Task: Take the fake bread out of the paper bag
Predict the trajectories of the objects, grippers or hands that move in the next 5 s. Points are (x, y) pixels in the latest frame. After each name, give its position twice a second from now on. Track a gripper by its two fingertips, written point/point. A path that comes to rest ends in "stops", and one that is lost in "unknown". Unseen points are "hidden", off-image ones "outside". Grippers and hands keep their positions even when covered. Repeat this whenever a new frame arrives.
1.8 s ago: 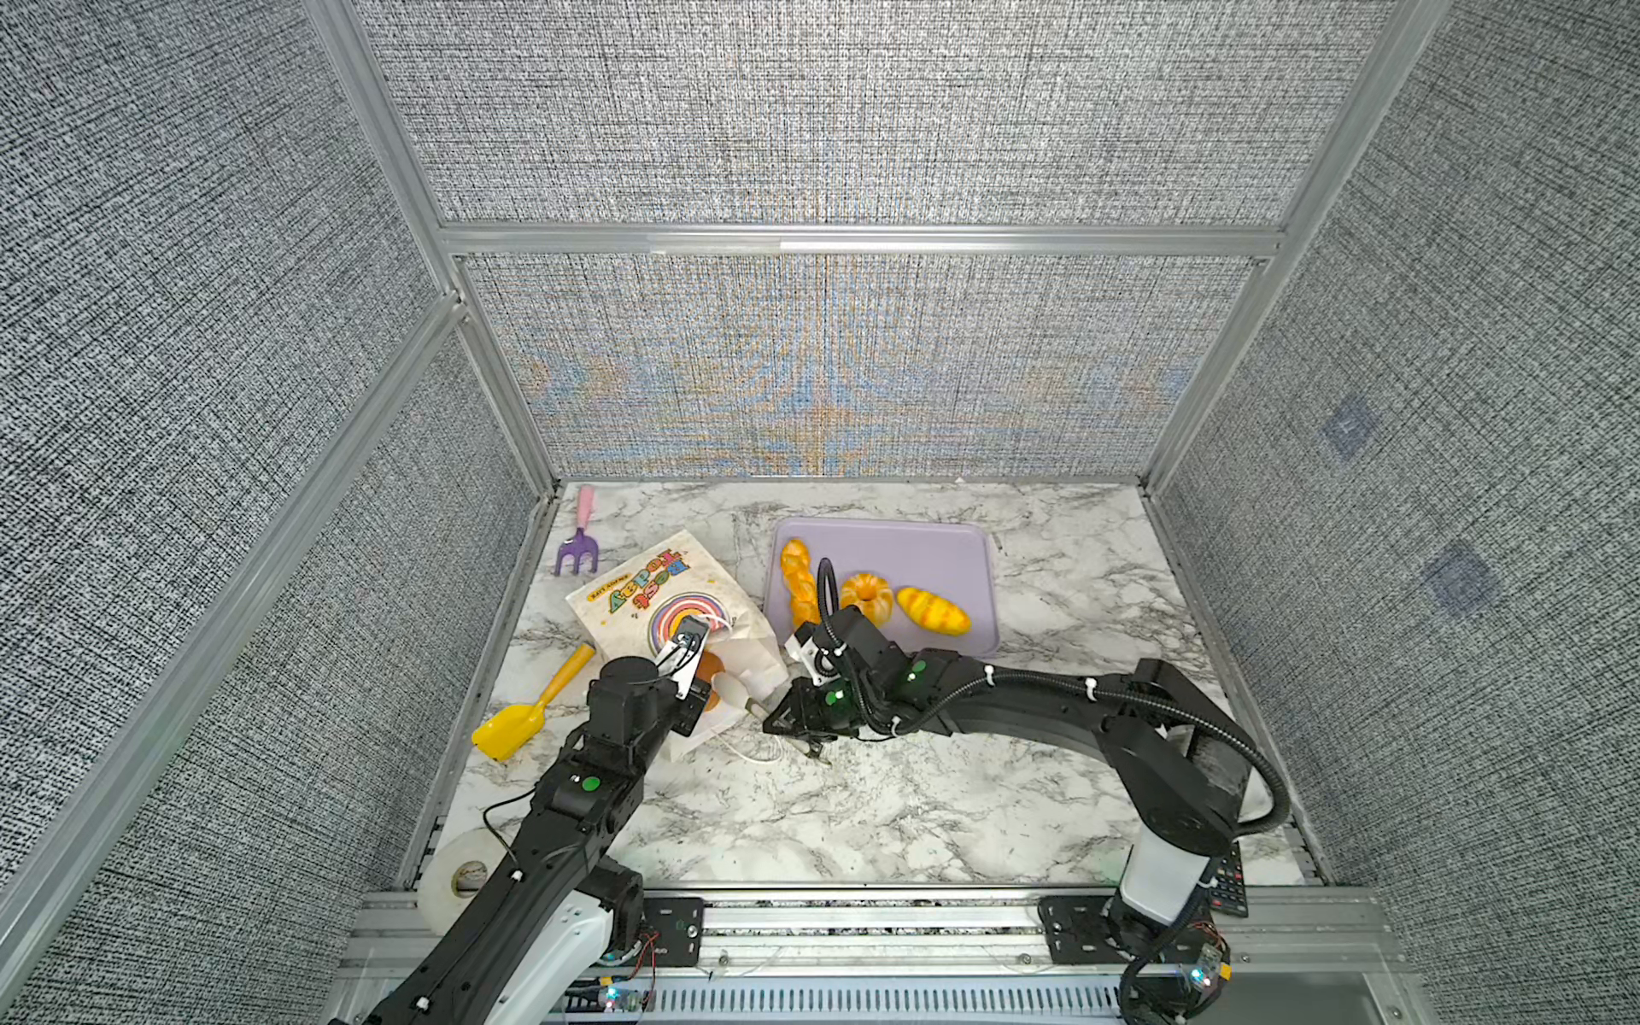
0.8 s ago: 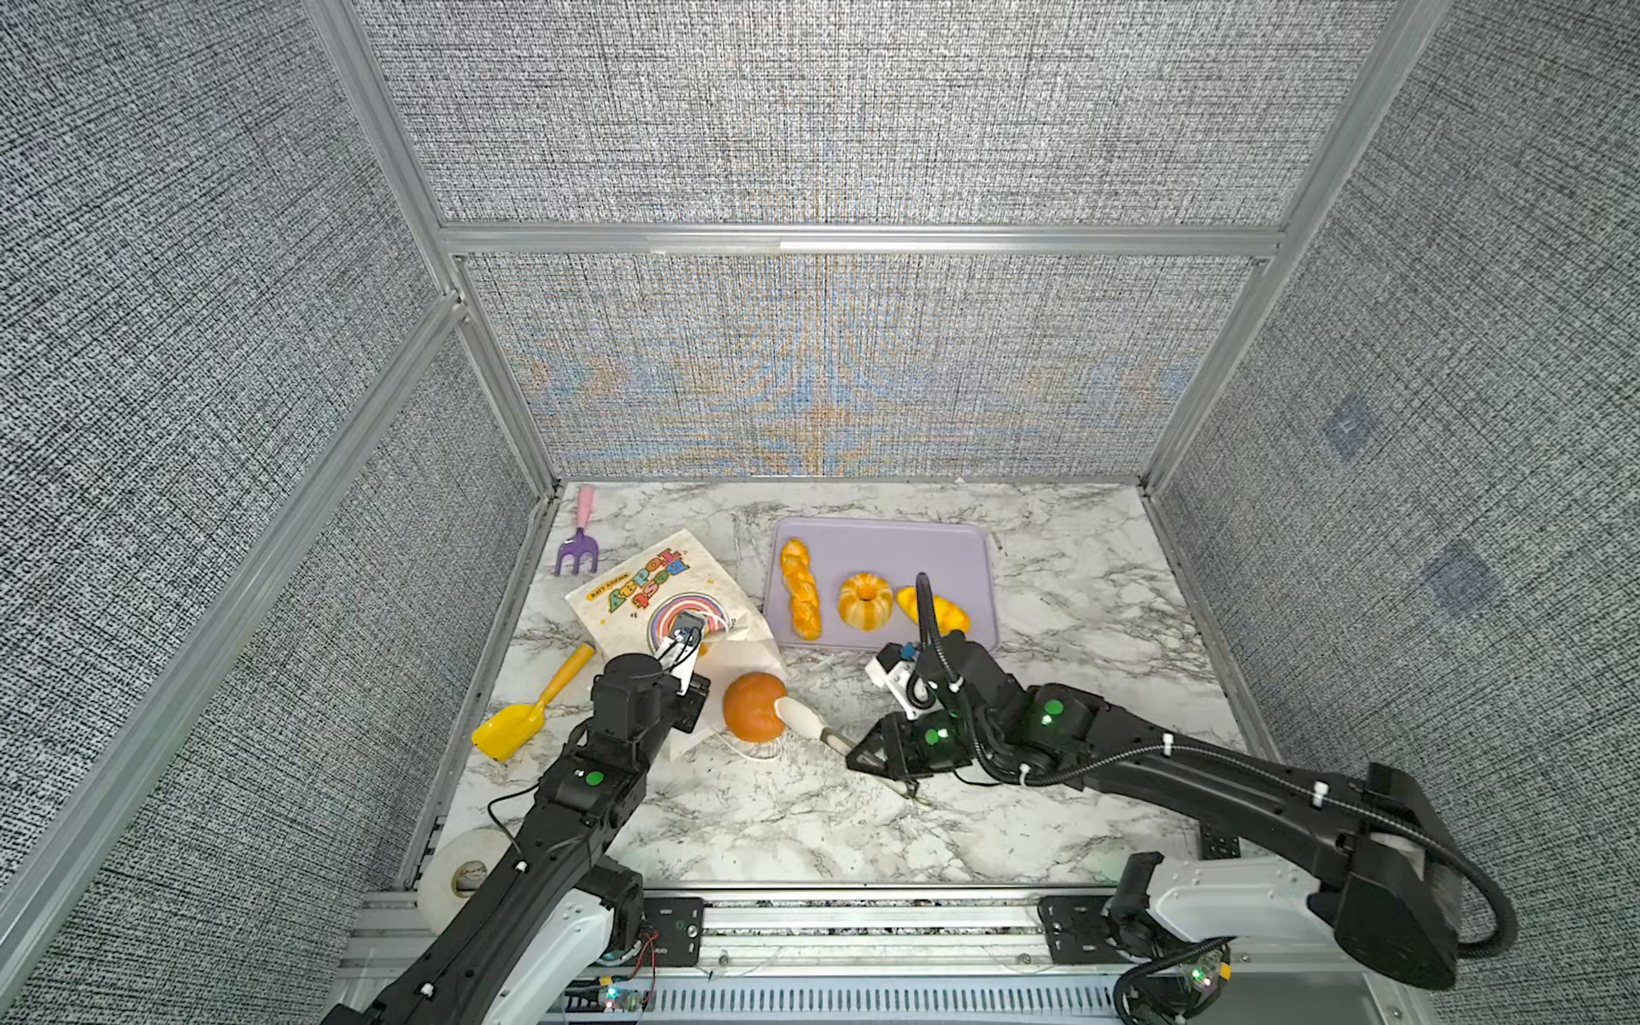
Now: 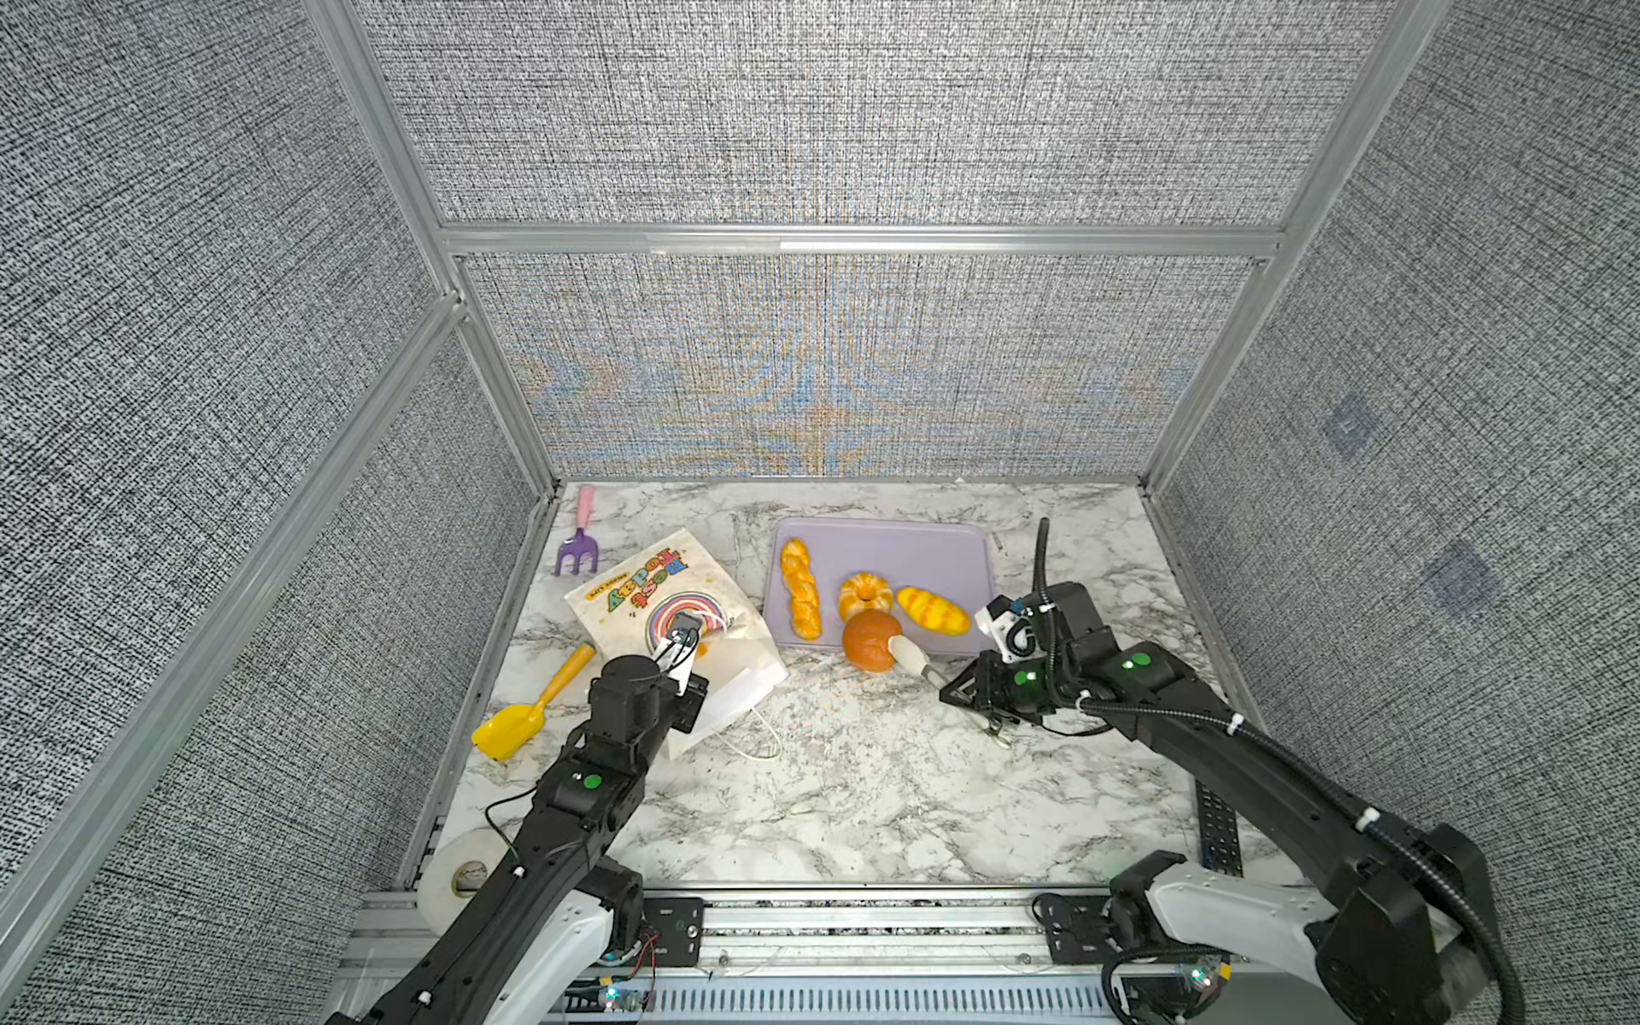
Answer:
white-tipped tongs: (946, 684) (943, 666) (945, 655) (946, 649) (946, 648) (903, 693) (804, 711) (761, 689) (753, 681) stops
right gripper: (938, 694)/(953, 679) (935, 671)/(948, 659) (937, 660)/(950, 648) (938, 656)/(951, 643) (941, 658)/(955, 643) (903, 706)/(916, 691) (804, 723)/(817, 708) (755, 699)/(771, 684) (749, 691)/(764, 676) stops

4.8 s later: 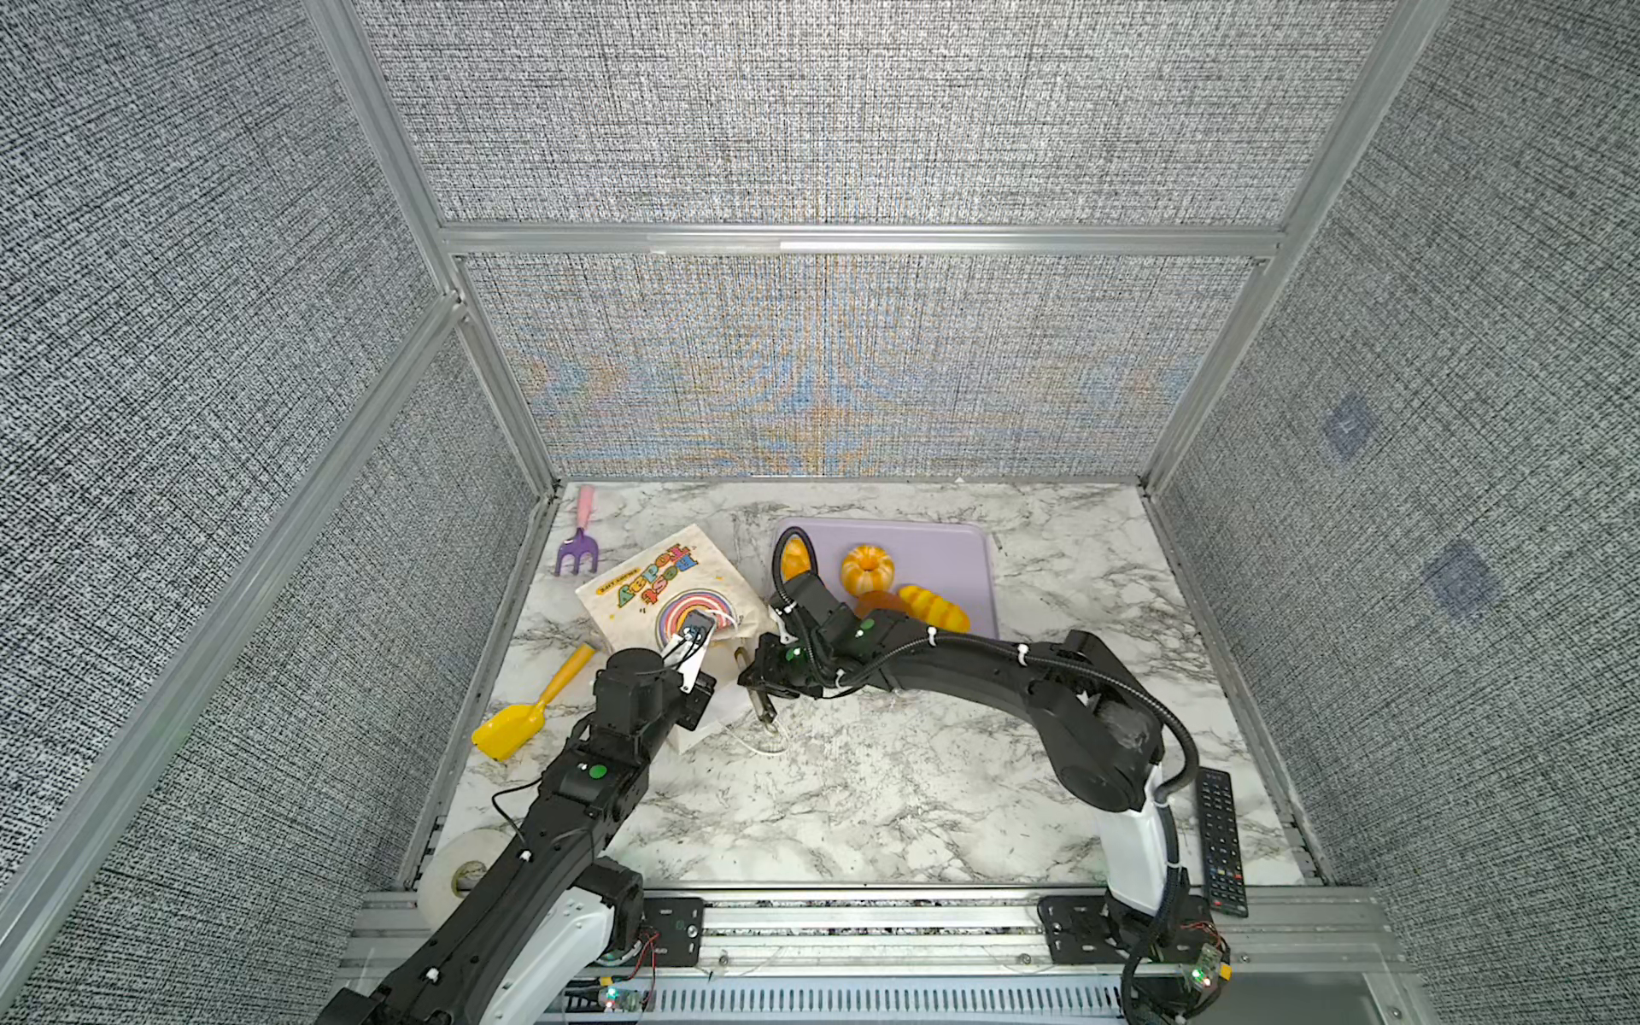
white-tipped tongs: (741, 669) (760, 692) (791, 731) (825, 774) (874, 753) (934, 636) (960, 583) (966, 570) (964, 575) (970, 574) (979, 563)
ring-shaped bread: hidden (710, 656) (726, 681) (746, 712) (779, 671) (860, 552) (902, 525) (914, 531) (911, 545) stops
right gripper: (738, 679)/(753, 664) (753, 705)/(771, 689) (784, 746)/(801, 730) (820, 792)/(835, 774) (869, 771)/(884, 753) (924, 650)/(942, 634) (951, 593)/(968, 579) (957, 579)/(973, 566) (955, 583)/(970, 571) (961, 580)/(977, 567) (968, 573)/(983, 558)

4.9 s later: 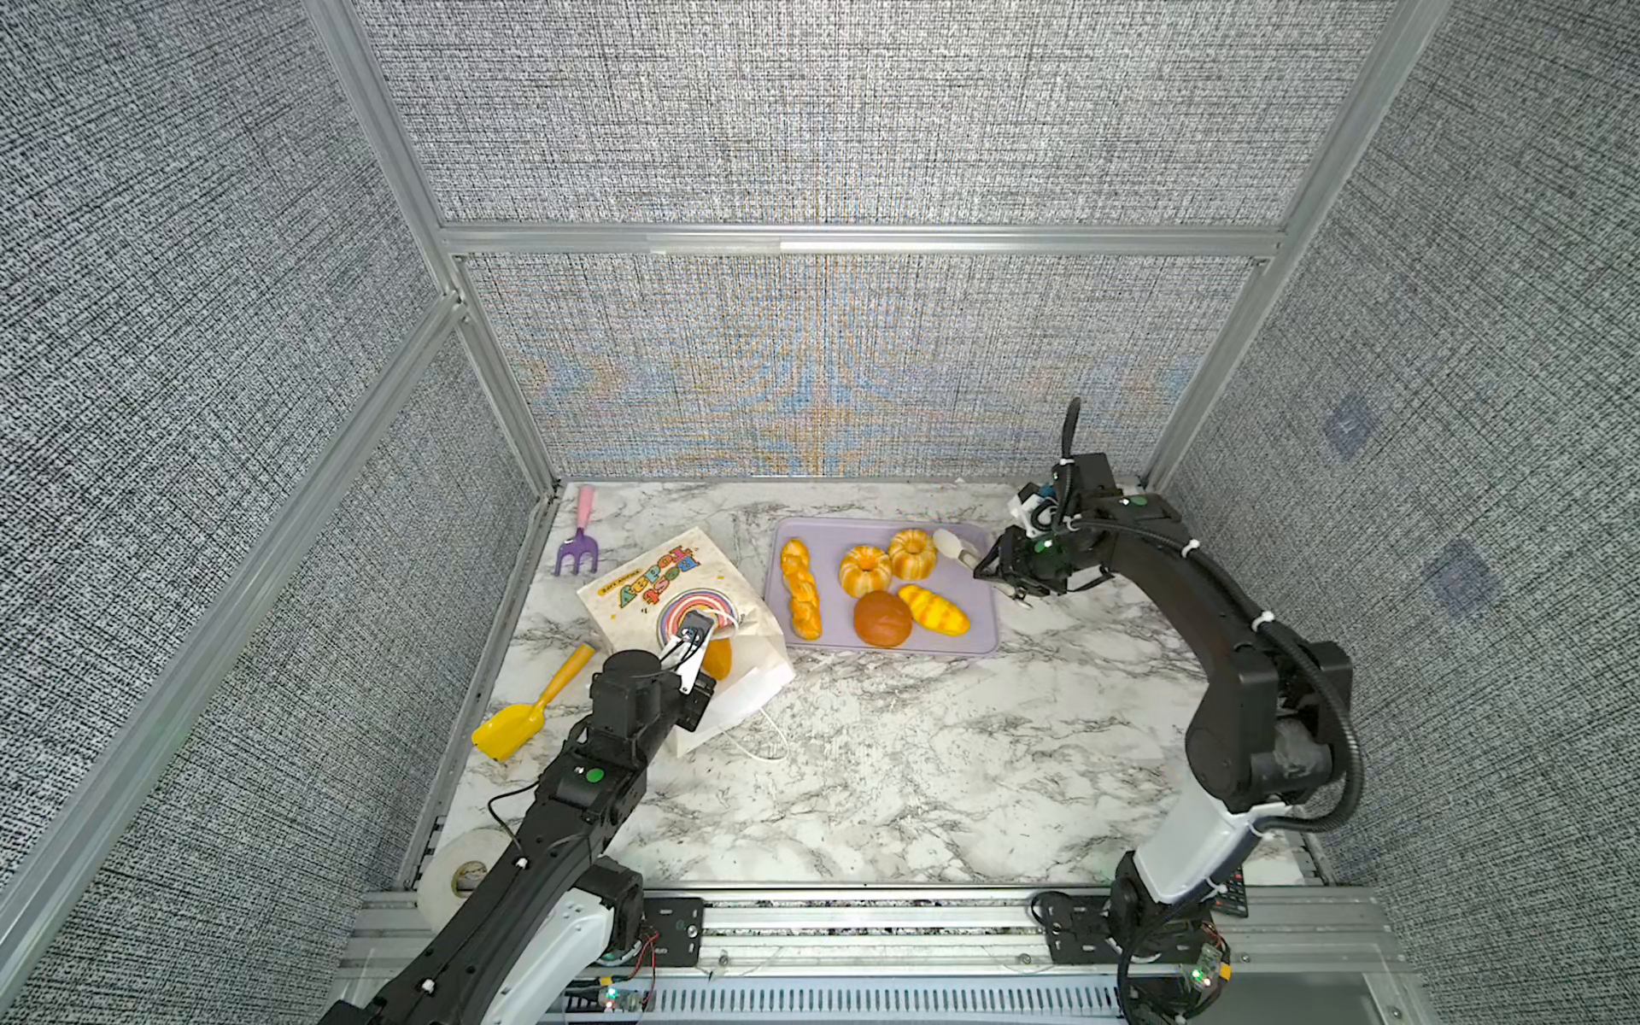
white-tipped tongs: (984, 564) (958, 562) (931, 560) (905, 559) (884, 628) (855, 727) (791, 698) (785, 680) (773, 668) (777, 680) (820, 743)
long baguette: (694, 633) (694, 633) (694, 633) (694, 633) (694, 633) (694, 633) (694, 633) (694, 633) (694, 633) (703, 644) (745, 698)
right gripper: (974, 574)/(989, 559) (945, 571)/(961, 556) (916, 569)/(933, 553) (887, 566)/(905, 551) (876, 637)/(894, 621) (849, 737)/(867, 720) (790, 711)/(805, 693) (781, 693)/(796, 675) (768, 684)/(783, 666) (773, 694)/(788, 679) (824, 756)/(837, 741)

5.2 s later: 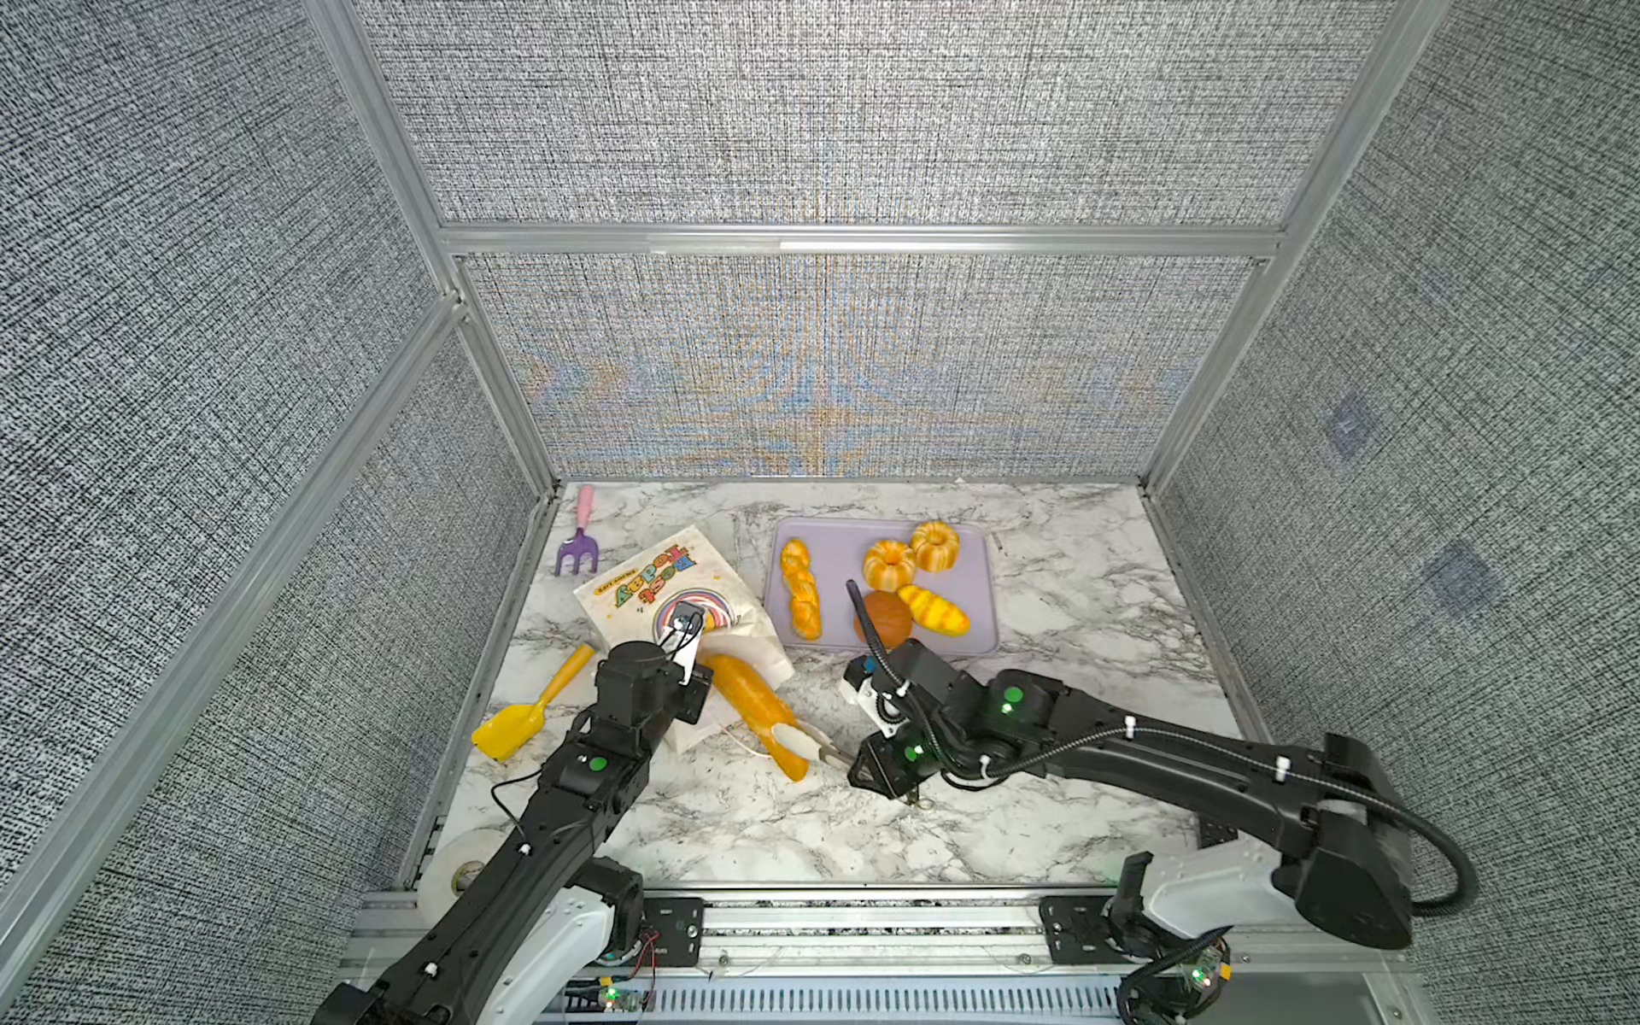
white-tipped tongs: (846, 764) (933, 745) (944, 681) (894, 635) (867, 628) (864, 621) (864, 611) (851, 622) (850, 631) (859, 639) (875, 633)
long baguette: (758, 715) (844, 655) (885, 593) (862, 573) (837, 580) (828, 584) (828, 584) (832, 584) stops
right gripper: (848, 776)/(861, 761) (929, 760)/(945, 745) (936, 695)/(953, 681) (886, 645)/(901, 632) (859, 637)/(875, 624) (855, 632)/(871, 618) (856, 623)/(872, 607) (845, 632)/(860, 617) (845, 640)/(861, 626) (853, 648)/(868, 634) (867, 644)/(882, 629)

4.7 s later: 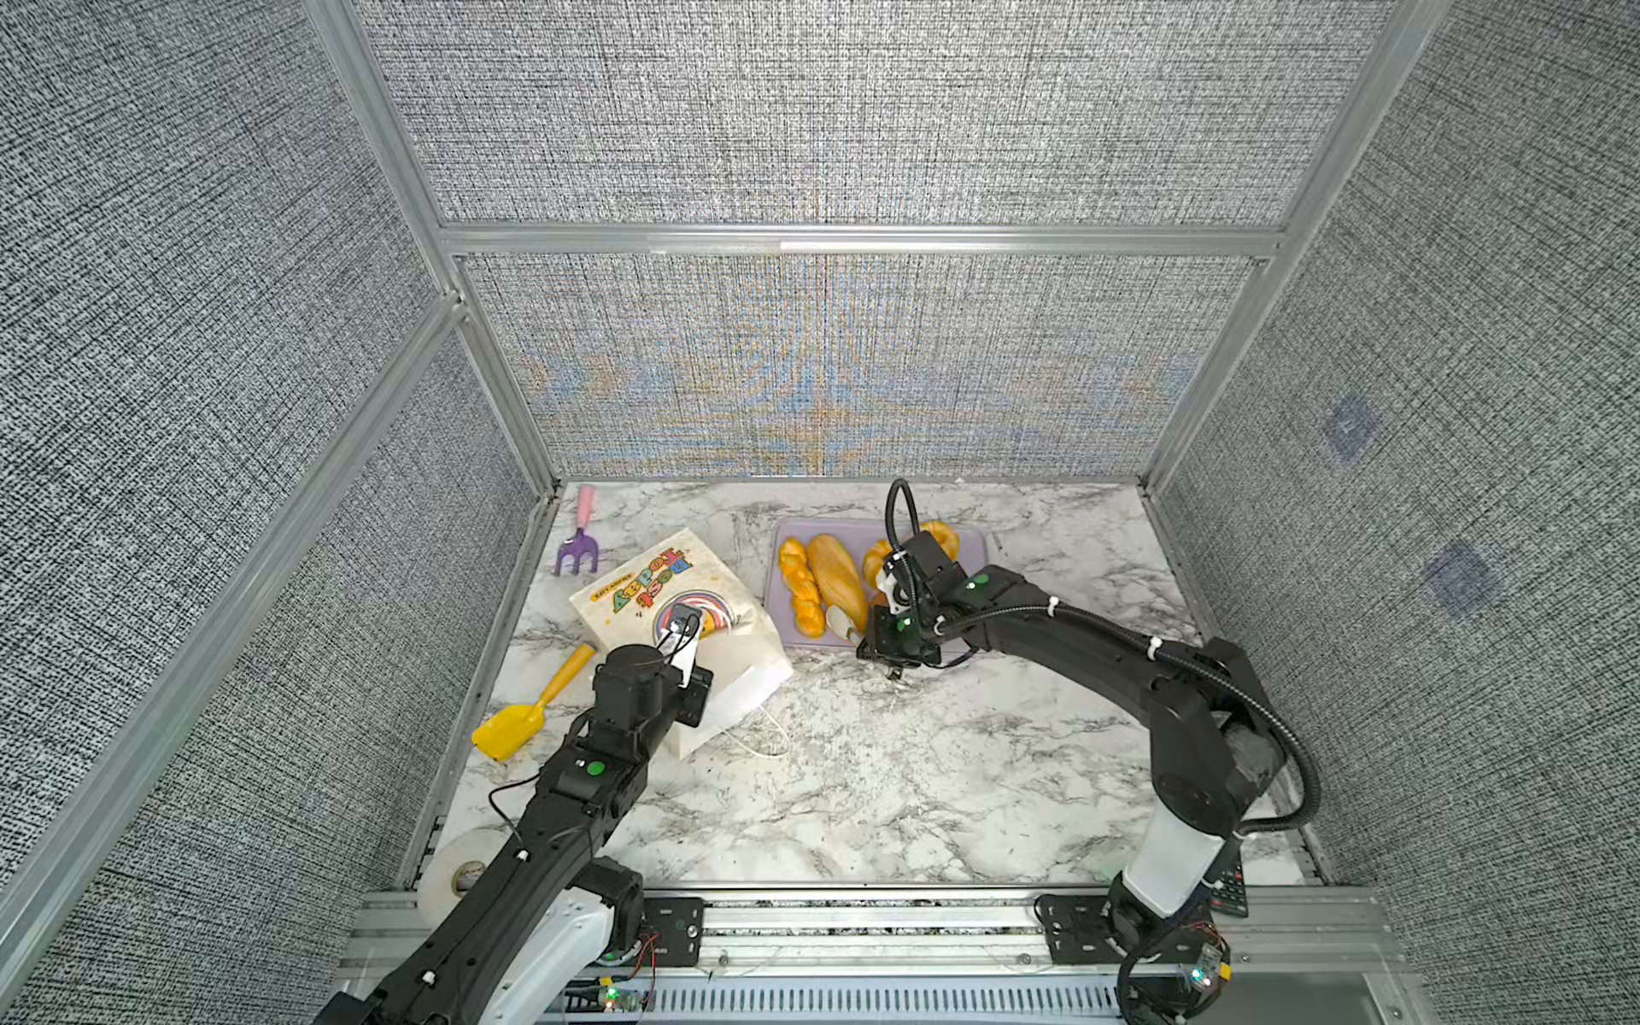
white-tipped tongs: (864, 643) (882, 627) (882, 628) (860, 635) (864, 651) (853, 641) (866, 620) (872, 622) (875, 620) (880, 603) (893, 578)
right gripper: (856, 653)/(871, 638) (874, 637)/(890, 623) (874, 638)/(889, 625) (850, 641)/(866, 630) (851, 661)/(866, 648) (835, 651)/(853, 638) (856, 630)/(871, 618) (862, 632)/(877, 618) (864, 629)/(880, 614) (867, 611)/(885, 598) (875, 586)/(893, 573)

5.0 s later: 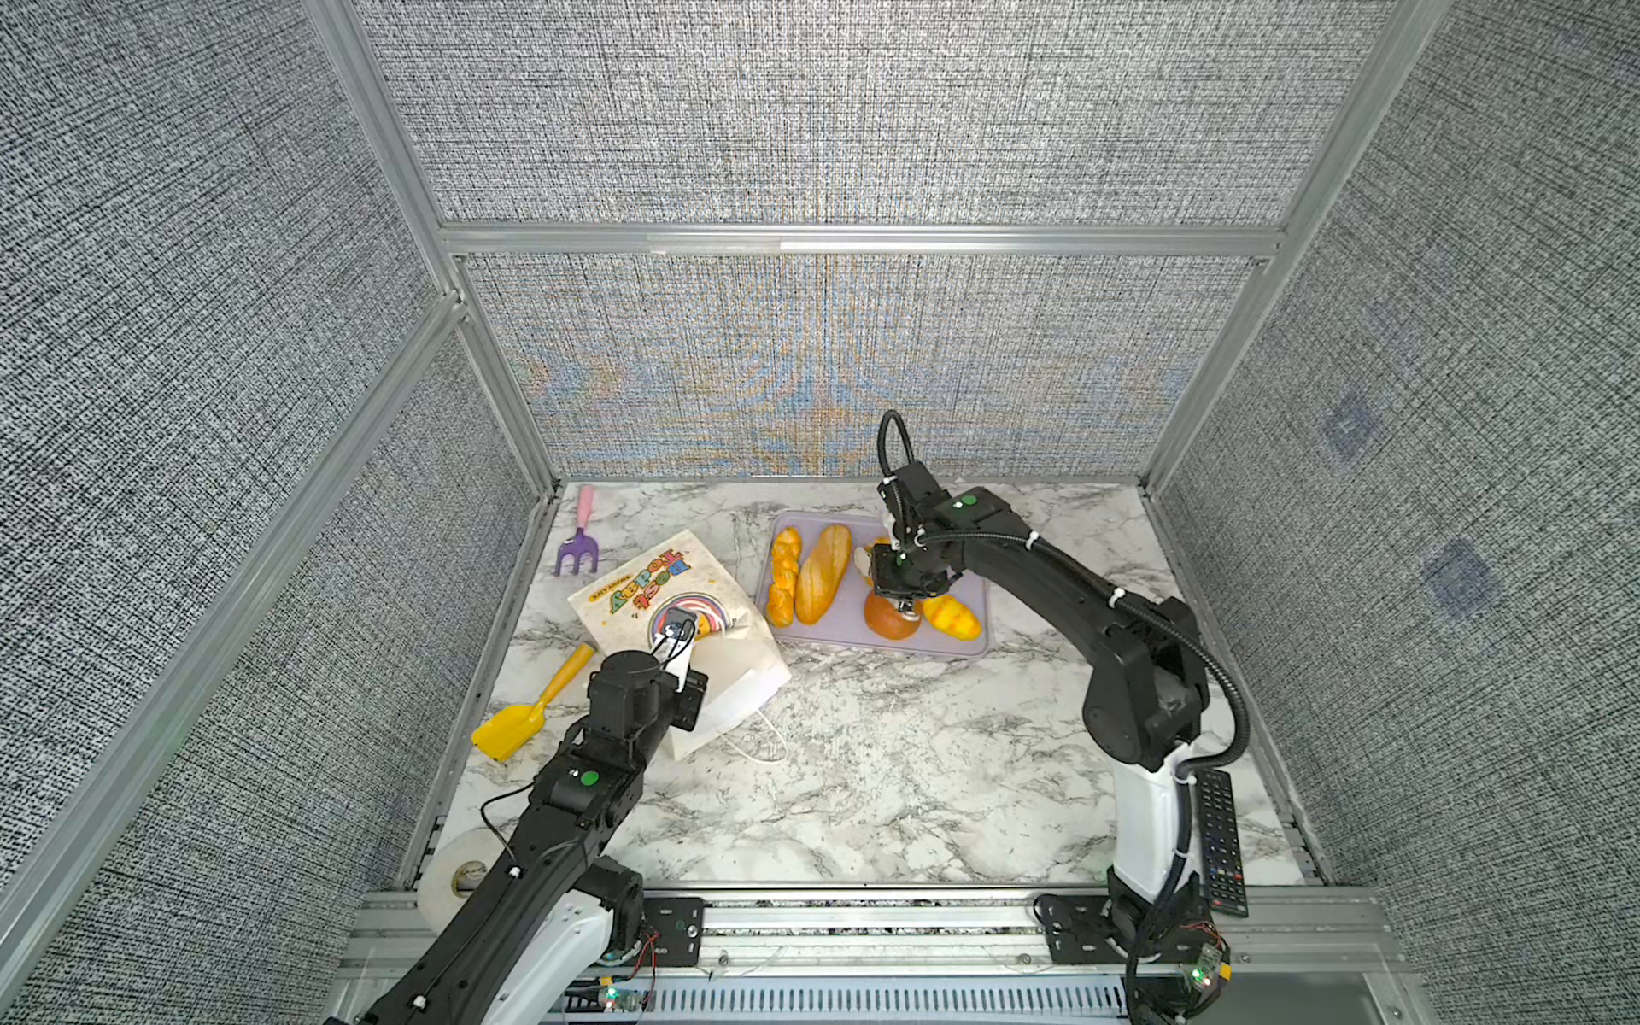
white-tipped tongs: (894, 579) (876, 566) (891, 576) (889, 675) (813, 719) (760, 711) (735, 697) (725, 687) (721, 682) (719, 678) (712, 671)
right gripper: (876, 587)/(894, 574) (861, 574)/(879, 561) (877, 584)/(895, 571) (883, 686)/(899, 672) (813, 732)/(826, 717) (757, 719)/(769, 705) (733, 705)/(746, 692) (723, 694)/(735, 682) (717, 689)/(730, 677) (713, 684)/(726, 673) (707, 676)/(720, 666)

